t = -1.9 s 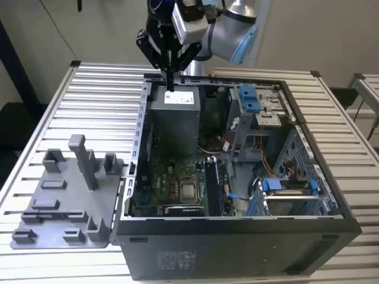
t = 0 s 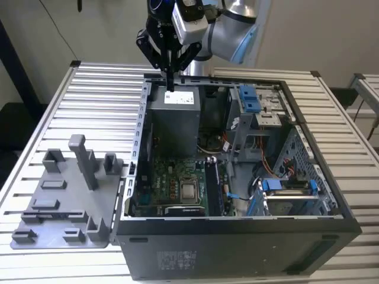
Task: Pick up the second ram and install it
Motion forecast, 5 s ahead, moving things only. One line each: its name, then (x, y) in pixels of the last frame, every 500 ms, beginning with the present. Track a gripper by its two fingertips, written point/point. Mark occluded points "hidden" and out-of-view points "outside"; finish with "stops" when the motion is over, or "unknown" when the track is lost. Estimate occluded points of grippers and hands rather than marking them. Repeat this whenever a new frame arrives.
black two-finger gripper: (169, 91)/(172, 91) (169, 91)/(172, 91) (165, 91)/(169, 91) (160, 91)/(164, 91) (155, 91)/(158, 91) (149, 90)/(153, 90) (143, 90)/(147, 90) (138, 90)/(142, 90) (132, 89)/(136, 89) (127, 89)/(131, 89) (121, 89)/(125, 89)

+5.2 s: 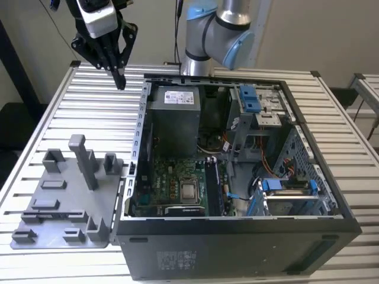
black two-finger gripper: (119, 89)/(123, 89) (114, 90)/(118, 90) (110, 90)/(114, 90) (105, 90)/(109, 90) (96, 91)/(100, 91) (86, 92)/(90, 92) (77, 92)/(81, 92) (68, 93)/(72, 93) (59, 95)/(63, 94) (51, 96)/(55, 96) (43, 98)/(48, 97)

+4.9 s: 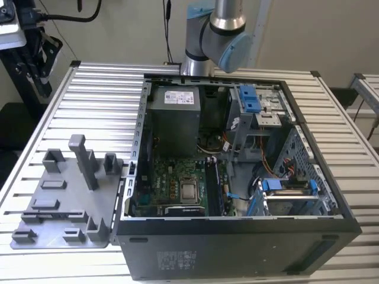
black two-finger gripper: (44, 97)/(48, 96) (41, 102)/(46, 101) (39, 107)/(43, 106) (37, 112)/(41, 111) (34, 118)/(38, 117) (30, 127)/(34, 126) (26, 137)/(30, 136) (22, 148)/(25, 146) (20, 152)/(24, 150) (19, 154)/(23, 153) (19, 156)/(23, 155)

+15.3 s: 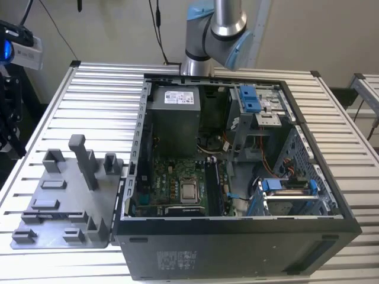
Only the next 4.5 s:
black two-finger gripper: (21, 157)/(24, 154) (22, 157)/(25, 153) (23, 156)/(26, 153) (24, 157)/(27, 153) (24, 157)/(27, 153) (21, 161)/(28, 149) (17, 166)/(31, 143) (17, 167)/(31, 142) (18, 171)/(32, 145) (20, 175)/(34, 149)

